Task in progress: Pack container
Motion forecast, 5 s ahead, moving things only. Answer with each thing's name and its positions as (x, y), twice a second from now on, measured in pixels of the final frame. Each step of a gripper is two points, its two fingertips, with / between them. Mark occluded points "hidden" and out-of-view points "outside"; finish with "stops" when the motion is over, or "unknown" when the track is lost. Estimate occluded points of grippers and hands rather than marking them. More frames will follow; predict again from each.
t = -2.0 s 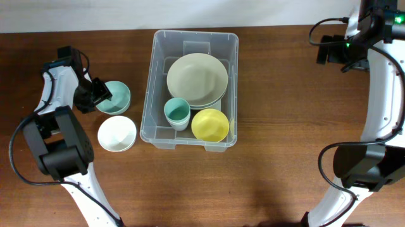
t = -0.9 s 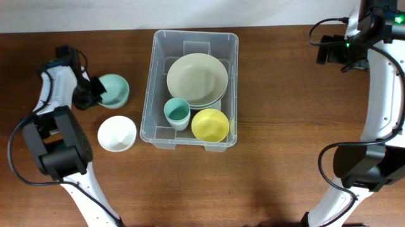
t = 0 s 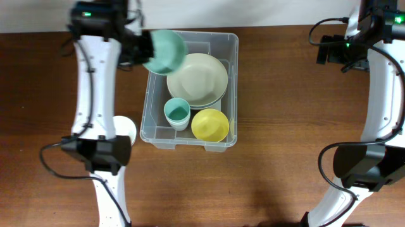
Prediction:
teal bowl: (165, 52) (226, 81) (224, 110) (223, 113) (225, 113) (223, 113) (209, 115) (217, 117) (213, 125) stops
robot's left gripper: (151, 61)/(151, 61) (207, 82)/(207, 82) (205, 109)/(205, 109) (203, 110)/(203, 110) (204, 106)/(204, 106) (198, 110)/(198, 110) (189, 111)/(189, 111) (199, 112)/(199, 112) (196, 113)/(204, 116) (174, 91)/(184, 92) (78, 95)/(86, 91)

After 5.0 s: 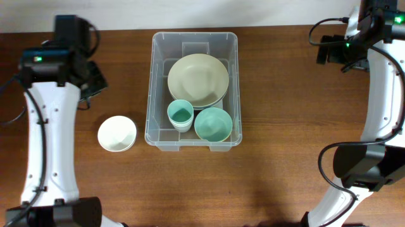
white bowl: (117, 134) (117, 134) (115, 132) (113, 129) (111, 127) (104, 115) (104, 115) (104, 115) (104, 115) (105, 114) (112, 100)
robot's left gripper: (78, 95)/(86, 91) (105, 130)/(105, 130) (111, 137)/(111, 137) (108, 122)/(108, 122) (106, 118)/(106, 118) (96, 101)/(96, 101) (88, 98)/(89, 97) (67, 123)/(82, 108) (86, 132)/(98, 119) (93, 124)/(93, 124) (87, 118)/(87, 118)

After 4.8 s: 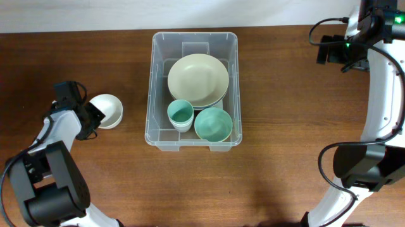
white bowl: (105, 112) (121, 83) (161, 75) (207, 102) (213, 124) stops
robot's left gripper: (93, 124)/(93, 124) (73, 84)/(73, 84) (157, 78)/(157, 78) (194, 104)/(194, 104) (191, 107)/(207, 108) (170, 76)/(192, 76) (65, 65)/(100, 49) (59, 66)/(94, 49) stops
robot's right gripper: (319, 58)/(354, 64) (319, 58)/(354, 64) (319, 58)/(354, 64) (319, 58)/(354, 64) (319, 58)/(354, 64) (319, 58)/(354, 64) (319, 58)/(354, 64) (319, 58)/(354, 64) (323, 54)/(359, 60) (389, 65)/outside (316, 114)/(363, 111)

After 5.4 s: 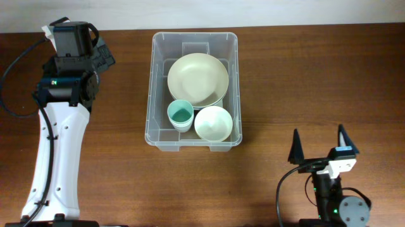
robot's left gripper: (59, 67)/(94, 49) (59, 67)/(94, 49) (59, 67)/(94, 49) (59, 67)/(94, 49) (59, 67)/(94, 49) (45, 83)/(84, 64) outside/(29, 215) (41, 182)/(79, 160) (89, 147)/(119, 134) (95, 153)/(124, 141) (88, 151)/(122, 142)
robot's right gripper: (296, 129)/(336, 125) (289, 134)/(324, 131) (284, 139)/(318, 136) stops

